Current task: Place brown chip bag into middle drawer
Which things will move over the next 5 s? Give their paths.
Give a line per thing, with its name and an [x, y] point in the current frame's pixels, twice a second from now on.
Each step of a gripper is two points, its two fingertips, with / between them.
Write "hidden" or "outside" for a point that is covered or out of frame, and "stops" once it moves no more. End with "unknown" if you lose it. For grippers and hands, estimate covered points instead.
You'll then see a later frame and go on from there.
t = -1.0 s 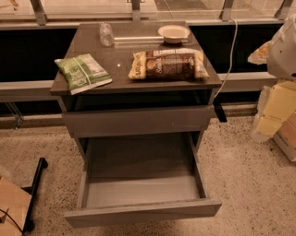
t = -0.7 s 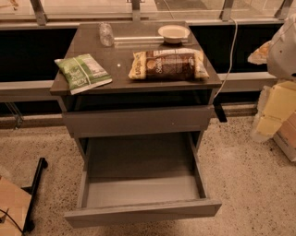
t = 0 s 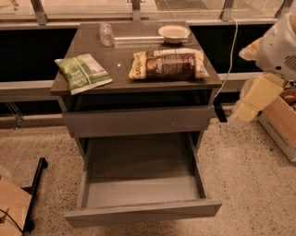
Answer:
brown chip bag: [169, 65] [169, 65] [169, 65] [169, 65] [169, 65] [169, 65] [169, 65] [169, 63] [169, 62] [166, 61] [163, 63]
robot gripper with yellow fingers: [234, 123]/[233, 116] [212, 101]/[213, 92] [204, 93]/[207, 85] [197, 88]/[199, 80] [183, 74]/[186, 66] [173, 68]/[176, 60] [167, 66]/[170, 57] [167, 68]/[170, 59] [168, 67]/[171, 61] [176, 58]/[177, 53] [176, 56]/[177, 53]

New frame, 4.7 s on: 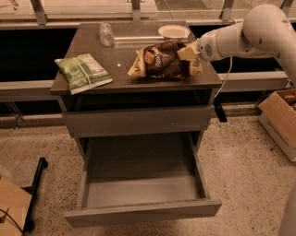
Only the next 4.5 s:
brown chip bag: [166, 60] [161, 65] [151, 79] [141, 105] [137, 145] [135, 167] [133, 174] [135, 176] [140, 182] [140, 183]
robot gripper with yellow fingers: [179, 54]/[179, 51] [174, 57]/[175, 53] [165, 70]/[166, 65] [155, 94]/[157, 88] [150, 133]/[152, 128] [146, 157]/[147, 152] [144, 165]/[145, 161] [146, 168]/[147, 164] [151, 174]/[152, 171] [150, 175]/[151, 171]

